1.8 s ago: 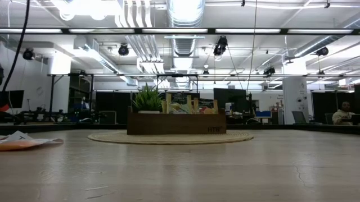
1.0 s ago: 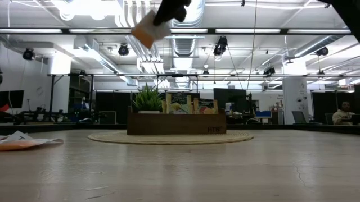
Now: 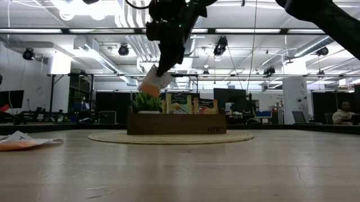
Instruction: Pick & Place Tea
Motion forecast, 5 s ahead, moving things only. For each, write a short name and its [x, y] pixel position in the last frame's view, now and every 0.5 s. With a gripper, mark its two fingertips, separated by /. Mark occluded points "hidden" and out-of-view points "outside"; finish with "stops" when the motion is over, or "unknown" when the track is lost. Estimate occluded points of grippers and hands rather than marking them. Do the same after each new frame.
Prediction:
white and orange Tazo tea packet: [155, 81] [151, 91] [150, 100] [150, 106] [151, 97] [160, 58] [167, 31] [168, 21] stops
robot's left gripper: outside outside outside outside outside [130, 7]/outside outside [151, 15]/[153, 7] [156, 12]/[158, 5] [161, 17]/[164, 11] [166, 17]/[169, 12]
robot's right gripper: [160, 75]/[160, 75] [156, 89]/[156, 89] [155, 93]/[155, 93] [155, 100]/[155, 100] [154, 96]/[154, 96] [158, 56]/[158, 56] [174, 23]/[174, 23] [173, 15]/[173, 15] stops

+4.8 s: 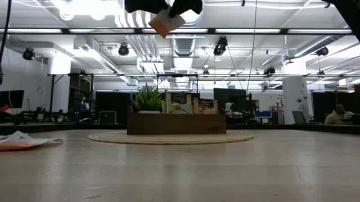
white and orange Tazo tea packet: [166, 22] [167, 23] [167, 23] [167, 23] [167, 23] [164, 24] [160, 29] [154, 46] [150, 70] [145, 84] [146, 93]
robot's left gripper: [164, 13]/[167, 7] [167, 11]/[170, 7] [167, 11]/[170, 6] [168, 13]/[170, 8] [168, 13]/[168, 13] [167, 14]/[167, 14] [162, 18]/[162, 18] [155, 36]/[155, 36] [148, 59]/[148, 59] [141, 74]/[141, 74] [144, 84]/[144, 84]
robot's right gripper: [172, 17]/[172, 17] [173, 18]/[173, 18] [173, 18]/[173, 18] [172, 17]/[172, 17] [172, 17]/[172, 17] [172, 13]/[172, 14] outside outside outside stops

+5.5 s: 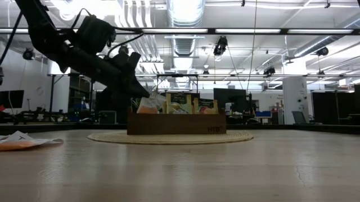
white and orange Tazo tea packet: [151, 105] [151, 111] stops
robot's left gripper: [149, 94]/[149, 94] [149, 105]/[151, 103] [151, 98]/[156, 93] [148, 76]/[151, 69] [131, 51]/[132, 39] [89, 54]/[87, 43] [46, 76]/[44, 66] outside/[4, 106] [12, 122]/[18, 121] [18, 126]/[23, 126] [19, 131]/[25, 131]

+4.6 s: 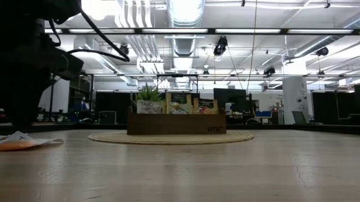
white and orange Tazo tea packet: [24, 142] [24, 142] [28, 141] [37, 138] [57, 130] [115, 106] [144, 93] [150, 94] [152, 104] [151, 107] [148, 104]
robot's left gripper: [20, 126]/[26, 126] [15, 133]/[21, 134] [15, 137]/[22, 136] [11, 141]/[11, 141] [49, 111]/[49, 111] [107, 84]/[107, 84] [136, 76]/[136, 76] [141, 78]/[141, 78] [142, 91]/[142, 91] [138, 95]/[138, 95] [141, 89]/[141, 89]

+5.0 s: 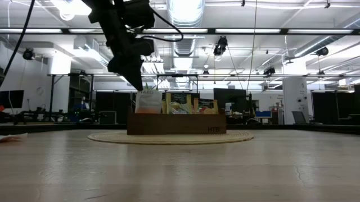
white and orange Tazo tea packet: [148, 104] [148, 105] [149, 106] [149, 109] [148, 113] stops
robot's left gripper: [141, 89]/[141, 89] [139, 91]/[139, 91] [142, 92]/[142, 92] [142, 95]/[142, 95] [138, 96]/[142, 94] [116, 85]/[120, 82] [80, 59]/[73, 52] [55, 70]/[41, 66] [47, 104]/[28, 103] [36, 115]/[14, 114] [32, 120]/[18, 117]

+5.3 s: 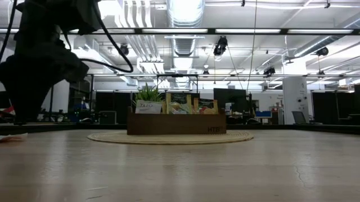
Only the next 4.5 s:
white and orange Tazo tea packet: [4, 138] [4, 138] [4, 139] [3, 138] [23, 128] [84, 101] [132, 75] [150, 57] [161, 40] [172, 24]
robot's left gripper: [24, 118]/[30, 116] [16, 124]/[28, 125] [12, 131]/[25, 133] [5, 140]/[14, 143] [22, 130]/[22, 130] [94, 82]/[94, 82] [139, 54]/[139, 54] [145, 53]/[145, 53] [150, 59]/[150, 59] [167, 29]/[167, 29]

